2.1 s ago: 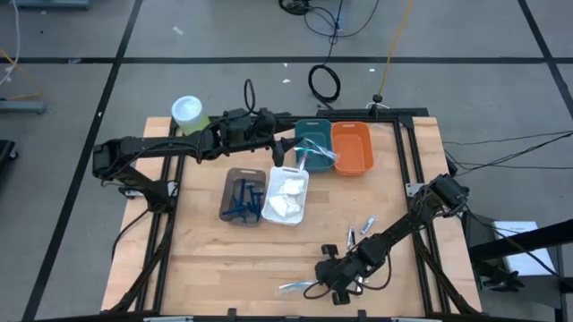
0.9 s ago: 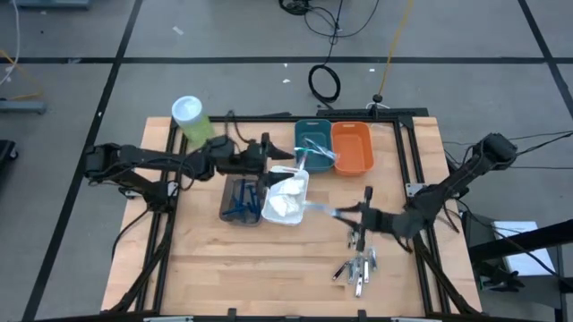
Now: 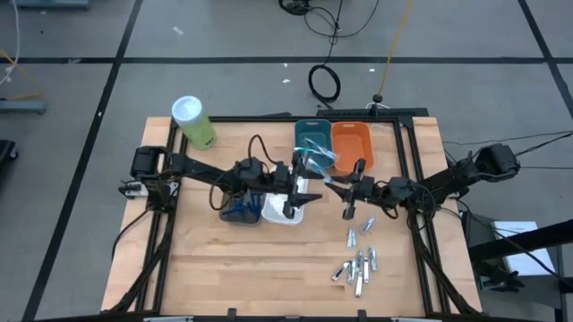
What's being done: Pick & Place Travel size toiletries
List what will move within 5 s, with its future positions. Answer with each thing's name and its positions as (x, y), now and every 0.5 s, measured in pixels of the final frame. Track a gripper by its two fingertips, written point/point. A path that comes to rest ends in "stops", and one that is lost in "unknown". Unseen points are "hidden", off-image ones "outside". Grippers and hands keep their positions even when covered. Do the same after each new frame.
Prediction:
plastic-wrapped toothbrush: (318, 169) (325, 169) (321, 171) (321, 167) (319, 154) (314, 131) (314, 135) (316, 141) stops
robot's left gripper: (325, 178)/(323, 195) (325, 171)/(325, 188) (323, 162)/(325, 179) (324, 163)/(324, 169) (315, 142)/(315, 142) (317, 126)/(318, 126) (316, 131)/(317, 132) (311, 128)/(319, 134) (317, 127)/(322, 136) (294, 147)/(299, 163) (284, 152)/(290, 167)
robot's right gripper: (326, 182)/(327, 178) (330, 180)/(331, 176) (327, 183)/(328, 179) (326, 184)/(327, 180) (325, 184)/(329, 172) (329, 184)/(334, 170) (328, 185)/(333, 171) (328, 185)/(333, 171) (327, 187)/(332, 174) (347, 227)/(346, 214) (368, 237)/(365, 225)

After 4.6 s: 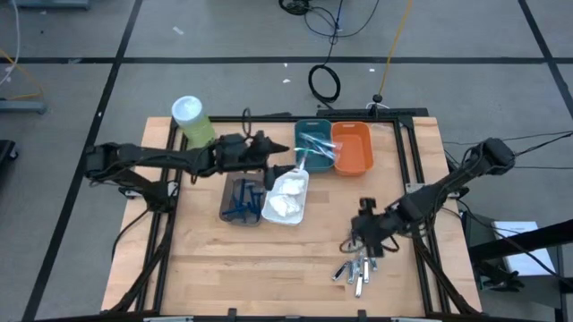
silver nail clipper: hidden hidden hidden (353, 235) (348, 235) (348, 227) (350, 216) (348, 207) (345, 188) (346, 161) (351, 146)
robot's left gripper: (291, 149)/(295, 165) (285, 152)/(290, 167) (285, 152)/(290, 167) (285, 152)/(290, 167) (285, 152)/(290, 167) (285, 155)/(290, 171) (244, 154)/(247, 172) (221, 161)/(224, 178) stops
robot's right gripper: (354, 235)/(352, 222) (369, 237)/(366, 225) (366, 237)/(363, 226) (362, 234)/(362, 232) (358, 235)/(357, 233) (353, 231)/(353, 228) (351, 219)/(351, 217) (348, 207)/(348, 204) (344, 197)/(344, 194) (351, 151)/(352, 150) (352, 145)/(354, 143)

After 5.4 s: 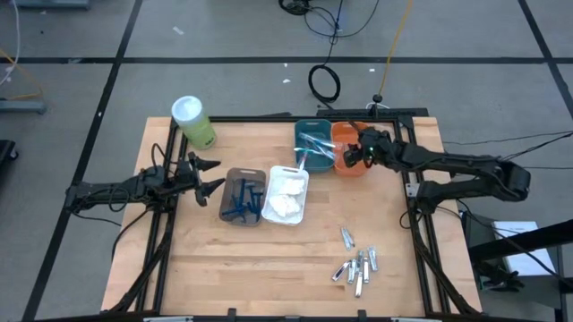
silver nail clipper: (346, 238) (346, 238) (346, 238) (346, 238) (346, 238) (345, 232) (342, 212) (344, 181) (353, 152) (360, 148) (353, 159)
robot's right gripper: (349, 143)/(356, 139) (336, 171)/(341, 163) (346, 231)/(350, 223) (342, 243)/(348, 236) (354, 233)/(359, 228) (353, 228)/(353, 227) (341, 219)/(341, 219) (343, 178)/(343, 178) (355, 152)/(355, 151) (360, 149)/(363, 147) (351, 151)/(359, 146)

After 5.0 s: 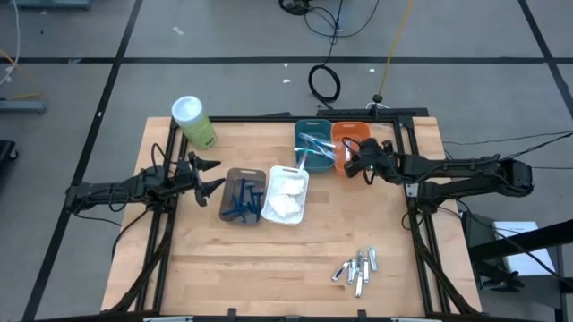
silver nail clipper: (372, 259) (372, 259) (372, 259) (372, 259) hidden hidden hidden (365, 260) (362, 251) (346, 237) (340, 208)
robot's right gripper: (351, 151)/(359, 146) (351, 149)/(360, 144) (335, 159)/(341, 151) (332, 219)/(331, 206) (365, 260)/(372, 252) (372, 265)/(380, 260) (372, 255)/(380, 249) (377, 250)/(379, 248) (375, 243)/(376, 242) (351, 235)/(352, 233) (324, 214)/(325, 212)

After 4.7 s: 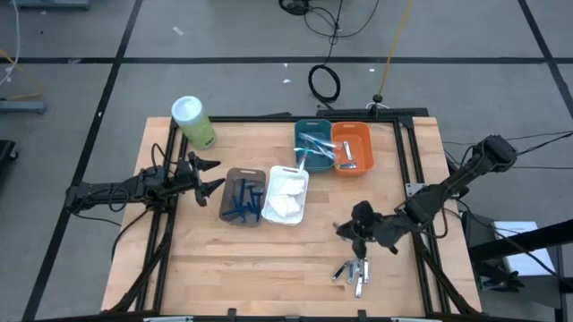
silver nail clipper: (339, 231) (340, 192) (340, 154) (344, 150) (339, 151) stops
silver nail clipper: (359, 284) (359, 284) (359, 284) (359, 284) (359, 284) (359, 284) (359, 284) (359, 284) (361, 282) (365, 278) (367, 276)
robot's right gripper: (338, 232)/(338, 230) (321, 196)/(322, 193) (334, 151)/(336, 149) (350, 141)/(354, 139) (349, 142)/(356, 138) (327, 165)/(332, 158) (327, 234)/(326, 224) (359, 260)/(364, 253) (361, 280)/(369, 274) (368, 269)/(376, 263) (368, 251)/(376, 245)

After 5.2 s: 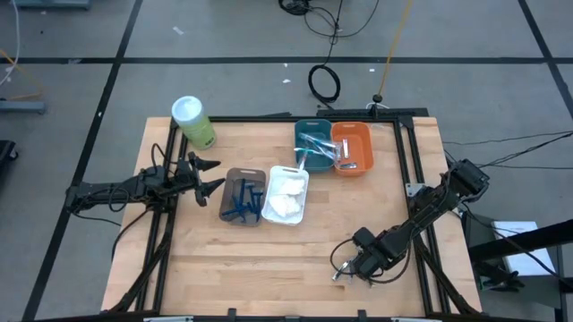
silver nail clipper: hidden hidden hidden (363, 254) (355, 227) (326, 201) (337, 152) (351, 146) (355, 152) (351, 156) (351, 157)
robot's right gripper: (371, 254)/(379, 247) (375, 265)/(382, 258) (375, 267)/(380, 262) (380, 252)/(381, 250) (360, 225)/(361, 223) (322, 208)/(323, 206) (329, 152)/(331, 150) (354, 149)/(356, 148) (357, 153)/(362, 151) (350, 152)/(356, 148) (325, 200)/(326, 192)

